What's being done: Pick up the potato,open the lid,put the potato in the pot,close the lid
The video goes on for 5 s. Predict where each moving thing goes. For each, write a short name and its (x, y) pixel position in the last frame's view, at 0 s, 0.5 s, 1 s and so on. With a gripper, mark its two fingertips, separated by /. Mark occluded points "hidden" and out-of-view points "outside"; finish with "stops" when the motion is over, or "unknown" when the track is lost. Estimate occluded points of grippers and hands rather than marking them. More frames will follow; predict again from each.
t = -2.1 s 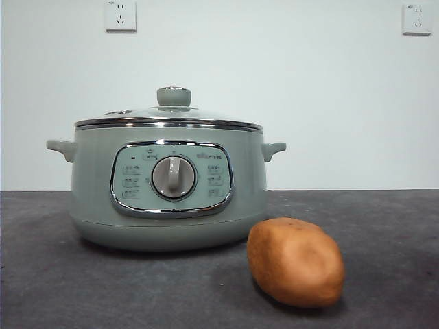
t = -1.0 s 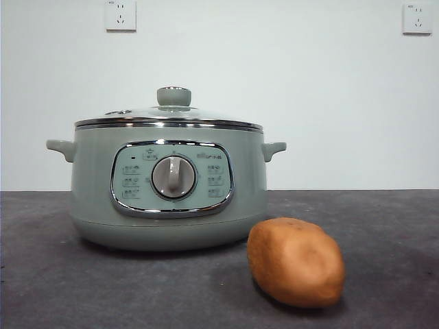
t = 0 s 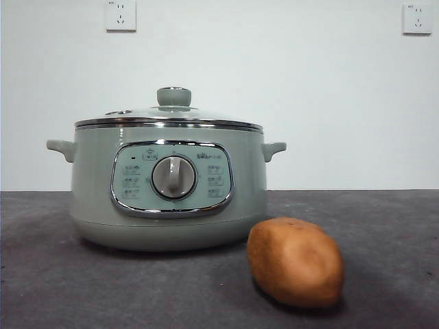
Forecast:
orange-brown potato: (296, 263) (296, 263) (296, 263) (296, 263) (296, 263) (304, 244) (357, 166) (424, 96) (434, 79) (403, 63) (347, 33)
glass pot lid with green knob: (169, 112) (169, 112) (169, 112) (169, 112) (169, 112) (169, 112) (169, 112) (169, 112) (169, 112) (164, 100) (154, 75)
left gripper: outside outside (1, 108)/(35, 50) (5, 105)/(56, 46) (4, 109)/(53, 51) (1, 112)/(47, 57) (33, 75)/(84, 26) (122, 68)/(169, 35) (157, 95)/(201, 81) (153, 87)/(190, 81) (142, 56)/(175, 53)
right gripper: outside outside (382, 52)/(434, 112) (310, 122)/(398, 176) (238, 193)/(337, 212) (251, 259)/(350, 253) (329, 178)/(392, 164) (419, 109)/(438, 105) (433, 90)/(438, 88) (391, 72)/(420, 70) (314, 38)/(384, 34)

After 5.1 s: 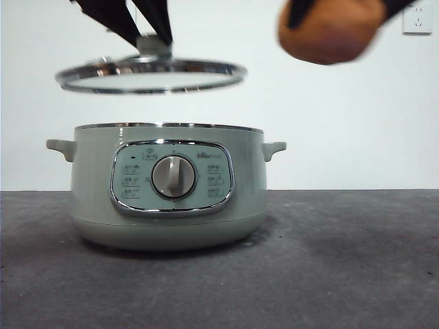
orange-brown potato: (331, 25) (206, 65) hidden hidden hidden hidden hidden hidden hidden hidden hidden
glass pot lid with green knob: (152, 69) (66, 59) (27, 64) (40, 65) (78, 74) (147, 100) (160, 101) (167, 110) (170, 112) stops
left gripper: (139, 47)/(170, 45) (54, 34)/(84, 37) (12, 39)/(43, 44) (26, 42)/(57, 45) (66, 52)/(97, 52) (138, 81)/(169, 78) (151, 82)/(182, 80) (158, 97)/(189, 96) (160, 95)/(195, 91) (131, 59)/(181, 51) (62, 1)/(110, 0)
right gripper: (292, 28)/(374, 24) (177, 69)/(231, 76) (147, 141)/(194, 146) (158, 108)/(216, 120) (171, 38)/(241, 58) outside outside outside outside outside outside

